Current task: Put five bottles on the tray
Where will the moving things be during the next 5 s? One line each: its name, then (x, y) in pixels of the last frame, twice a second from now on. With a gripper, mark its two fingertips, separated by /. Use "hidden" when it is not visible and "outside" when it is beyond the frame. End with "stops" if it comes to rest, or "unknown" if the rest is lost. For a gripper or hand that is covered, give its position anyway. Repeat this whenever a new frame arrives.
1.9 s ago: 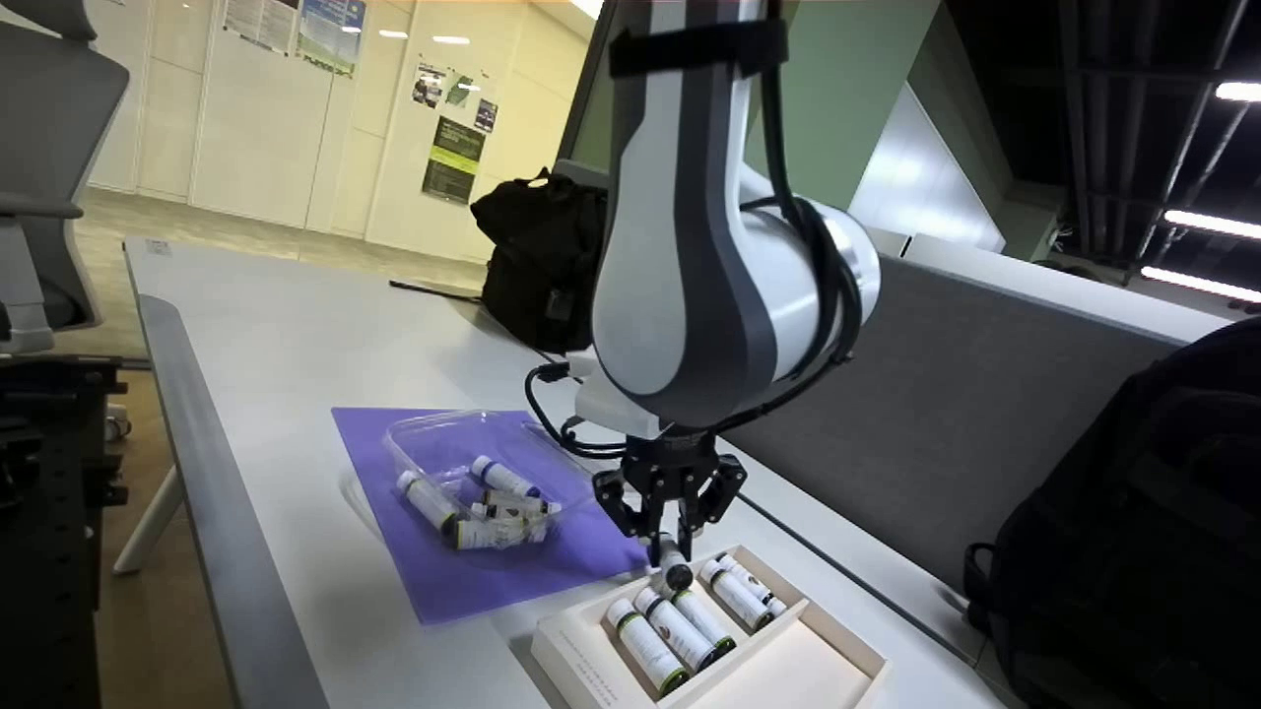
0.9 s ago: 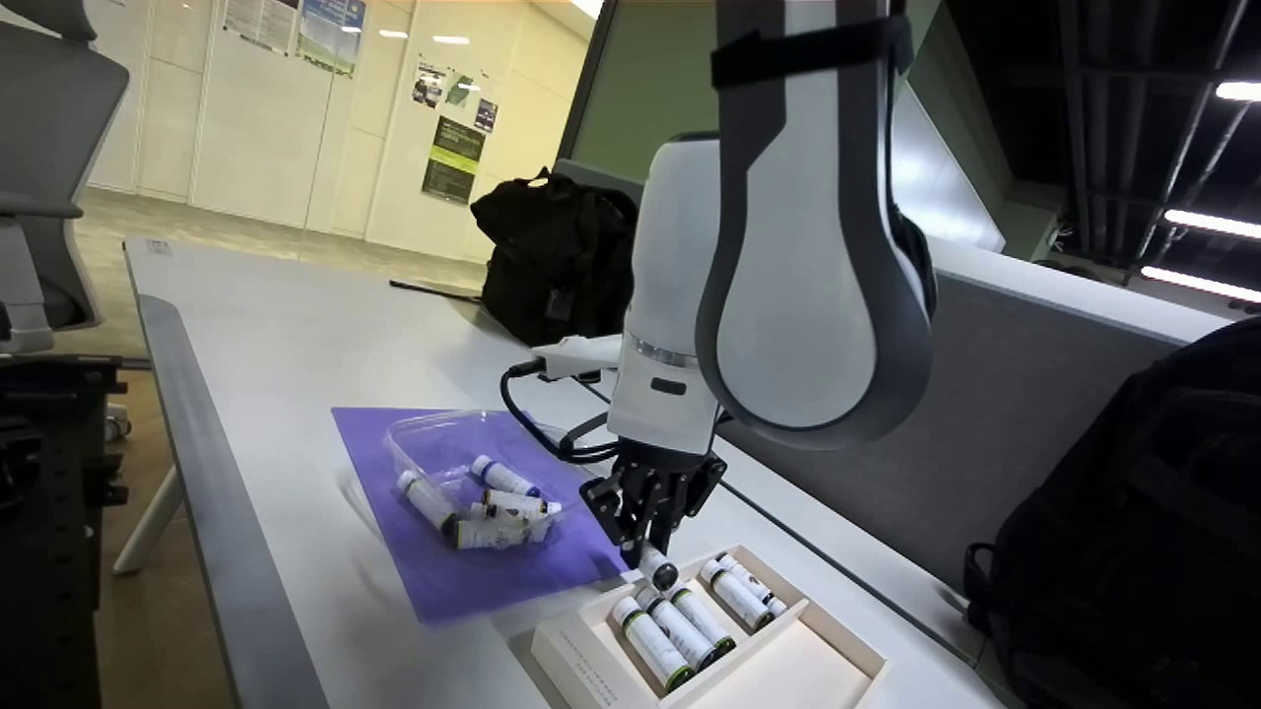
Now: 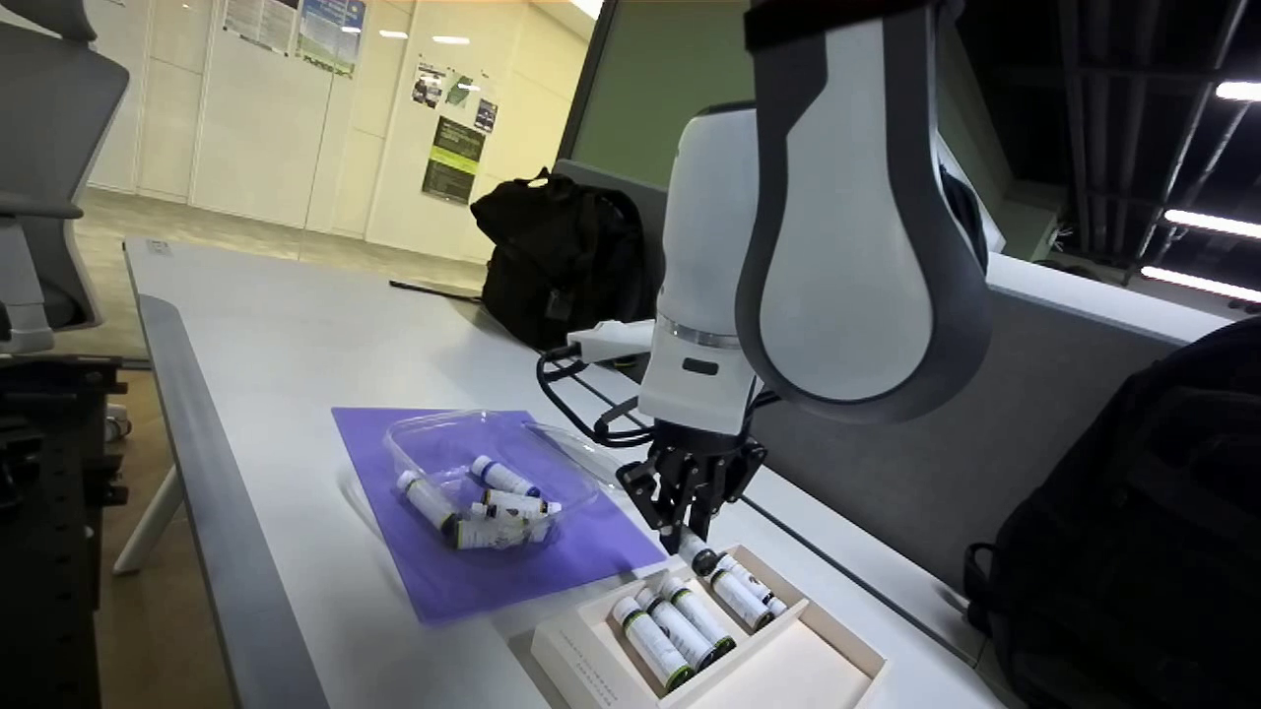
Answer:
white bottle with black end: (694, 549) (710, 549) (731, 532) (729, 563) (737, 583) (740, 588) (731, 598) (719, 606) stops
gripper: (667, 543)/(690, 535) (682, 544)/(704, 535) (704, 529)/(724, 517) (702, 560)/(721, 547) (710, 577)/(730, 564) (716, 582)/(735, 569) (701, 590)/(736, 567) (674, 564)/(743, 524) (602, 482)/(670, 449) (514, 446)/(579, 415) (461, 473)/(527, 440)

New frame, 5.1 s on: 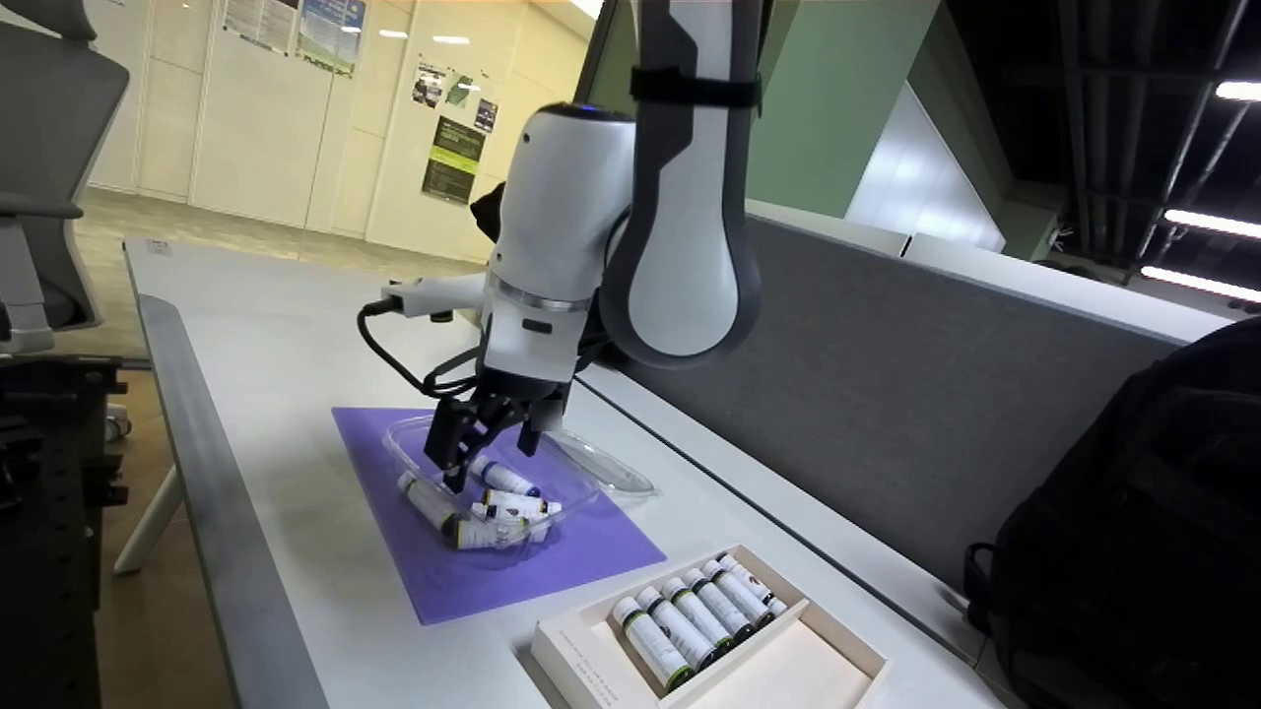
white bottle with blue end: (506, 481) (505, 481) (507, 481) (510, 481) (509, 483) (515, 490) (532, 485) (549, 469) (562, 481) (583, 479) (616, 455)
clear plastic clamshell container: (508, 481) (507, 482) (509, 482) (512, 481) (513, 481) (518, 482) (523, 484) (524, 483) (535, 485) (568, 491) (564, 492)
white bottle with dark end: (429, 502) (426, 504) (428, 502) (429, 500) (430, 499) (432, 497) (435, 496) (437, 496) (450, 494) (486, 489) (483, 492)
white bottle with green band: (491, 532) (489, 534) (490, 532) (491, 530) (491, 529) (491, 526) (494, 523) (501, 522) (507, 523) (520, 528) (518, 528)
white bottle with yellow band: (520, 506) (520, 506) (521, 504) (522, 502) (522, 502) (520, 511) (521, 520) (526, 516) (532, 518) (550, 524) (552, 526)
gripper: (453, 482)/(519, 449) (444, 491)/(510, 457) (457, 480)/(518, 444) (444, 493)/(508, 457) (449, 496)/(501, 466) (464, 491)/(489, 477) (499, 483)/(517, 471) (504, 459)/(522, 449) (531, 476)/(552, 467) (544, 468)/(566, 460) (565, 434)/(587, 426)

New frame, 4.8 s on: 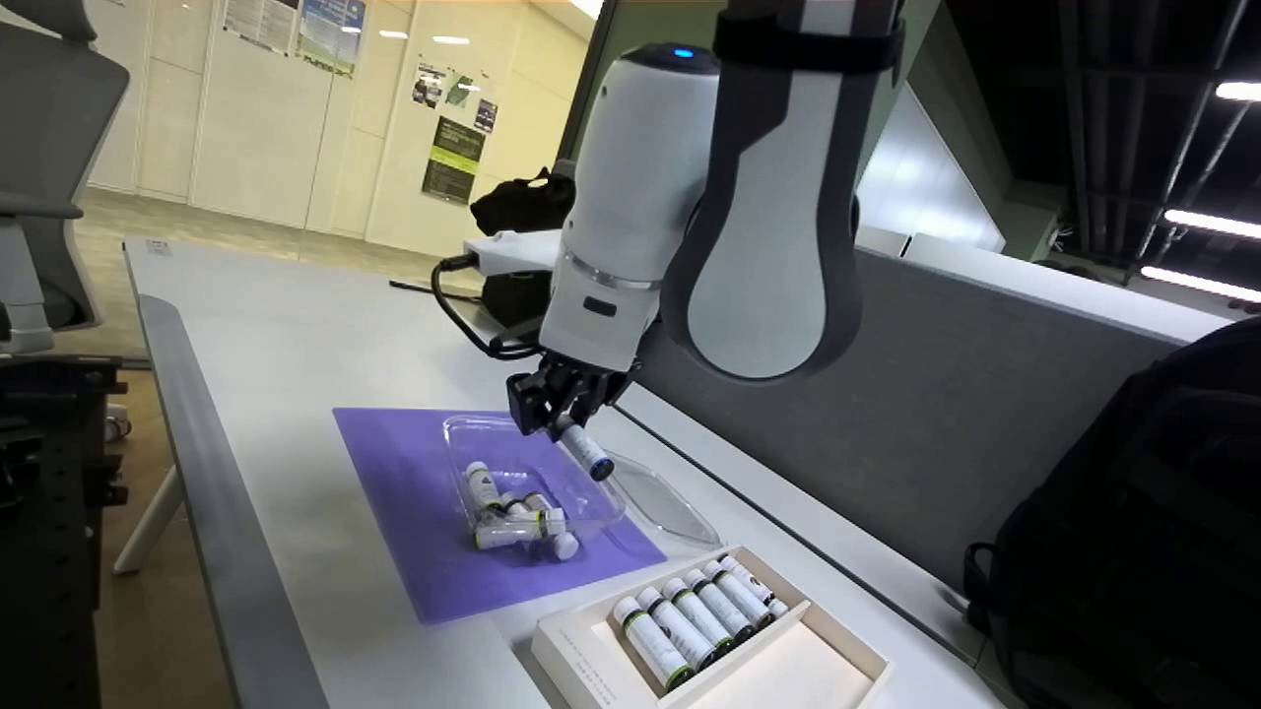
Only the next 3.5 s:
white bottle with blue end: (583, 449) (661, 469) (682, 563) (651, 599) (634, 621) (636, 622) (640, 629) (644, 648)
gripper: (547, 438)/(568, 430) (622, 457)/(645, 448) (634, 544)/(661, 535) (601, 584)/(629, 576) (590, 597)/(618, 588) (592, 594)/(619, 585) (592, 598)/(619, 588) (597, 618)/(624, 606)

